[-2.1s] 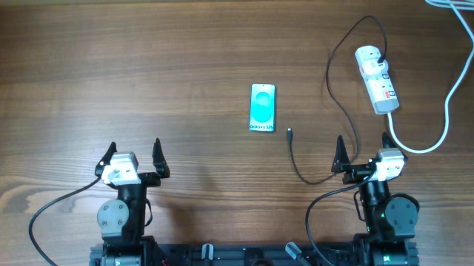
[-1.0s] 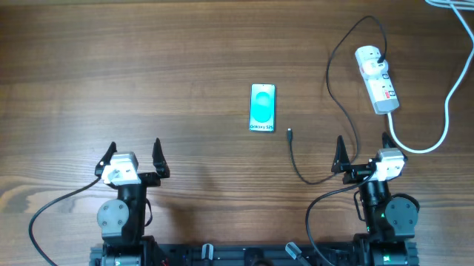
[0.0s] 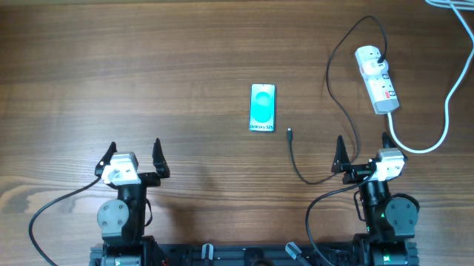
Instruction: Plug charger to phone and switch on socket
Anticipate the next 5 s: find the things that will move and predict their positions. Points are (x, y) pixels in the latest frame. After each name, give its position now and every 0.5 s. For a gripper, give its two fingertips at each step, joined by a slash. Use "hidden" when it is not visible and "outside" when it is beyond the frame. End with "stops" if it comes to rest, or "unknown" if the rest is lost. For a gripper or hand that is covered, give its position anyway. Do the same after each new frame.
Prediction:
robot's left gripper: (116, 144)/(156, 141) (165, 137)/(195, 157) (126, 135)/(166, 171) (139, 71)/(171, 67) (209, 82)/(250, 70) (231, 92)/(270, 86) (237, 90)/(273, 87) (249, 101)/(283, 102) (245, 103)/(278, 106) (246, 106)/(278, 109) (248, 107)/(281, 109)

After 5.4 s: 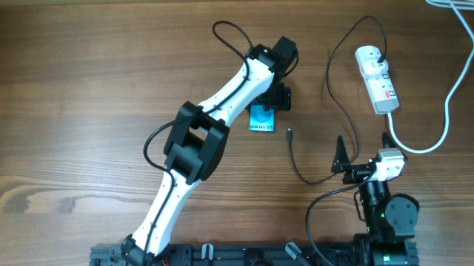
Galaxy phone with turquoise screen: (262, 108) (262, 108) (262, 108) (262, 108) (262, 108) (261, 108) (261, 108) (261, 110) (262, 106) (264, 100) (263, 97)
robot's left gripper: (249, 107)/(281, 109) (248, 107)/(280, 110) (246, 106)/(278, 110) (249, 106)/(276, 109) (250, 106)/(275, 109) (250, 107)/(274, 109) (251, 107)/(273, 110) (251, 111)/(274, 112) (247, 99)/(269, 94) (244, 98)/(277, 94) (246, 90)/(278, 80)

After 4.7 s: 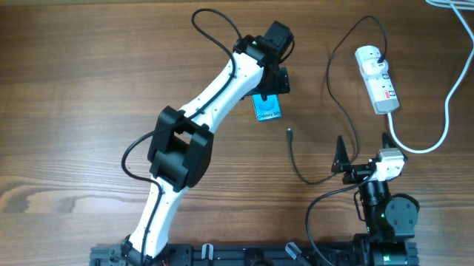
Galaxy phone with turquoise screen: (264, 97) (263, 98) (261, 98) (258, 100) (251, 101) (240, 98) stops
robot's left gripper: (245, 93)/(278, 88) (250, 94)/(281, 84) (245, 99)/(276, 90) (240, 105)/(271, 99) (234, 106)/(266, 107) (223, 101)/(255, 104) (229, 95)/(260, 99) (228, 97)/(258, 101) (226, 97)/(254, 100) stops

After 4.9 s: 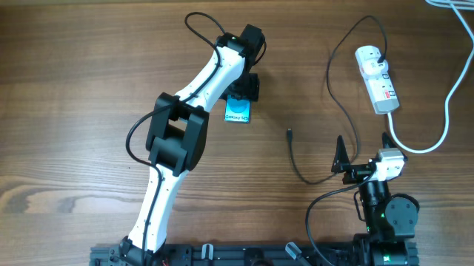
Galaxy phone with turquoise screen: (238, 99) (238, 101) (238, 104) (240, 106) (244, 93) (250, 80) (240, 61) (234, 52) stops
robot's left gripper: (229, 99)/(251, 101) (229, 101)/(250, 103) (229, 105)/(250, 107) (231, 109)/(251, 109) (235, 101)/(256, 94) (245, 88)/(258, 71) (236, 68)/(240, 46) (234, 61)/(235, 37) stops
robot's right gripper: (340, 137)/(382, 133) (340, 137)/(382, 133) (340, 137)/(382, 133) (340, 137)/(382, 133) (340, 137)/(382, 133) (340, 137)/(381, 133) (321, 152)/(331, 140) (324, 156)/(341, 147) (286, 106)/(304, 95) (216, 98)/(262, 88) (212, 67)/(257, 60)

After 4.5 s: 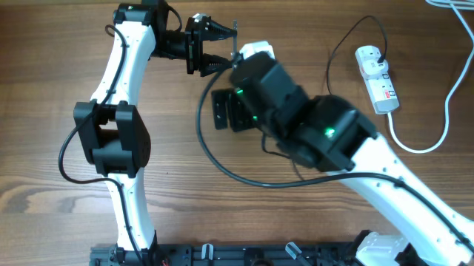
robot's right gripper: (217, 94)/(263, 85) (212, 68)/(256, 60) (218, 69)/(248, 66) (222, 64)/(242, 63) (224, 63)/(239, 63) (226, 62)/(239, 62) (227, 61)/(237, 61) (229, 60)/(236, 60) (233, 59)/(234, 59) (232, 59)/(234, 59) (241, 51)/(243, 51)

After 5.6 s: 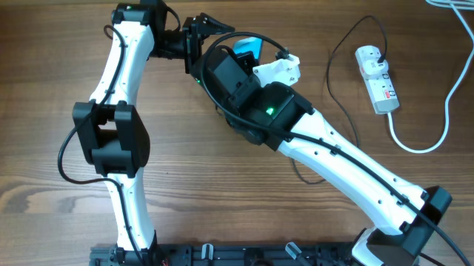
Galaxy phone with turquoise screen: (244, 62) (240, 64) (237, 66) (235, 66) (235, 65) (230, 65) (226, 74) (210, 81) (184, 77) (184, 86) (187, 85)
robot's left gripper: (233, 63)/(233, 31) (233, 60)/(233, 35) (233, 57)/(233, 41) (233, 54)/(233, 44) (233, 50)/(233, 49) (233, 53)/(233, 52) (221, 75)/(221, 75) (211, 72)/(212, 72) (182, 71)/(183, 71) (178, 78)/(179, 77) (187, 77)/(187, 76)
robot's right gripper: (244, 61)/(244, 62) (233, 64)/(234, 65) (233, 64)/(233, 65) (231, 62)/(231, 63) (231, 59)/(231, 62) (222, 42)/(235, 72) (275, 60)/(324, 70) (299, 98)/(342, 104) (279, 116)/(317, 117) (288, 136)/(308, 136) (285, 146)/(299, 146)

